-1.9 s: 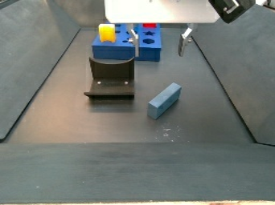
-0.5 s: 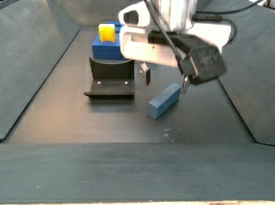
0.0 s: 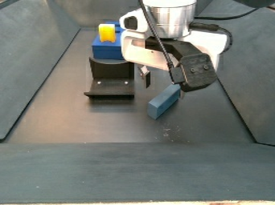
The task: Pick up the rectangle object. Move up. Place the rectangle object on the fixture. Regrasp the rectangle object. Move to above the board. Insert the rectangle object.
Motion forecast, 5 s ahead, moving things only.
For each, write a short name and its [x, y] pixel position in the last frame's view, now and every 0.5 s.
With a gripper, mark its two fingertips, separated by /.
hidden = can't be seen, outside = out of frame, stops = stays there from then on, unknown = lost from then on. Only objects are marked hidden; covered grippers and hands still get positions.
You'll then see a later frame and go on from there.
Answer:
blue-grey rectangular block: [165, 101] [165, 101] [165, 101] [165, 101] [164, 100] [164, 93] [164, 82] [167, 63] [165, 52] [156, 54] [147, 56]
gripper: [149, 88]/[180, 98] [151, 92]/[182, 102] [156, 99]/[175, 105] [158, 99]/[172, 104] [158, 98]/[171, 103] [158, 92]/[172, 97] [158, 80]/[172, 85] [160, 63]/[176, 68] [163, 41]/[181, 46] [150, 43]/[165, 45] [141, 60]/[154, 60]

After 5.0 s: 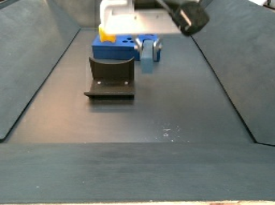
blue-grey rectangular block: [147, 56] [131, 42] [114, 28] [110, 24] [109, 24] [110, 46] [111, 66] [111, 72] stops
gripper: [141, 60]/[154, 60] [130, 57]/[145, 57] [105, 32]/[123, 32] [101, 27]/[119, 27] [100, 26]/[118, 26] [103, 45]/[119, 45] [103, 68]/[118, 68] [103, 72]/[117, 72] [91, 62]/[124, 61] [87, 42]/[123, 41] [86, 18]/[123, 15]

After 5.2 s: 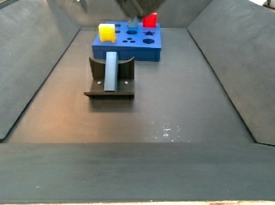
gripper: [88, 8]/[125, 6] [90, 6]/[125, 2] [91, 8]/[126, 3] [91, 9]/[126, 3] [91, 10]/[127, 4] [90, 11]/[126, 4] [90, 10]/[127, 4] [89, 8]/[127, 4] [89, 6]/[128, 4] [89, 5]/[128, 3] [93, 22]/[130, 18]

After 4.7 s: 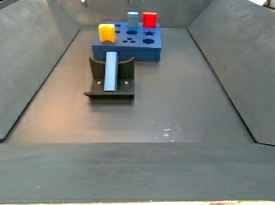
blue-grey rectangular block: [111, 72] [111, 72] [111, 72] [111, 72] [113, 71] [116, 68] [123, 45] [129, 24] [136, 8] [143, 1] [149, 1]
gripper: [89, 5]/[128, 3] [95, 34]/[130, 31] [97, 55]/[130, 52] [98, 69]/[129, 67] [105, 72]/[123, 71] [112, 67]/[126, 65] [116, 47]/[133, 46] [121, 18]/[140, 18] outside outside outside

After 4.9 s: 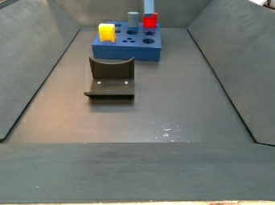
blue-grey rectangular block: [149, 1] [150, 1] [152, 1] [151, 1] [146, 3] [137, 6] [129, 1] [128, 1] [126, 1] [125, 2] [122, 3]
gripper: outside outside outside outside [138, 3]/[149, 2] [134, 10]/[144, 10] outside outside outside/[131, 1] outside/[130, 3] [120, 2]/[125, 6]

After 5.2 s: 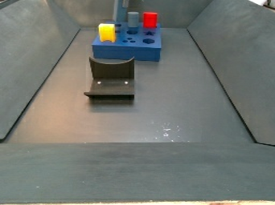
blue-grey rectangular block: [120, 3] [120, 5] [119, 3] [117, 2] [116, 1] [116, 1] [115, 5] [116, 8] [114, 9] stops
gripper: [120, 2]/[125, 6] [120, 3]/[123, 7] outside outside outside outside/[117, 2] [119, 4]/[118, 7] [118, 7]/[118, 11] [118, 9]/[118, 12] [116, 9]/[115, 12] [118, 9]/[117, 12]

